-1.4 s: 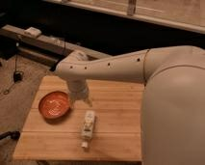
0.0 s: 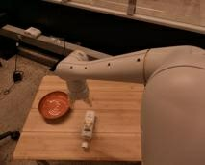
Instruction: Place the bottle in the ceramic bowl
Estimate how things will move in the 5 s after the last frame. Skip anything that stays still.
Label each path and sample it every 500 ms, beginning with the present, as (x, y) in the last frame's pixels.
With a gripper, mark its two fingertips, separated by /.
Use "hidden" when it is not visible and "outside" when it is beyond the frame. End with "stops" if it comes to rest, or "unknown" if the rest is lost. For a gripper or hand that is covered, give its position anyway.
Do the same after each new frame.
small white bottle: (88, 128) (88, 128) (88, 128) (88, 128) (88, 128) (88, 128) (88, 128) (88, 128) (88, 128) (87, 127) (83, 120)
robot's right gripper: (72, 109)/(92, 107) (72, 109)/(92, 107) (73, 109)/(92, 107) (76, 111)/(96, 109) (79, 116)/(98, 115) (78, 118)/(97, 117) (78, 119)/(96, 118) (78, 122)/(96, 120) (79, 123)/(97, 122) (84, 125)/(95, 124) (91, 122)/(92, 122)

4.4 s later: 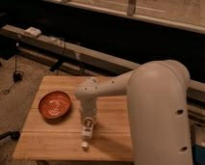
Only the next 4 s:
small white bottle: (88, 128) (84, 121) (80, 114) (76, 107) (68, 100) (62, 100) (58, 100) (56, 102) (56, 103)
robot's right gripper: (83, 124)/(96, 124) (90, 123)/(92, 123) (88, 115)/(90, 114) (76, 103)/(78, 102) (68, 95)/(69, 95) (60, 96)/(64, 95) (49, 101)/(64, 92) (46, 103)/(65, 92) (47, 102)/(66, 91)

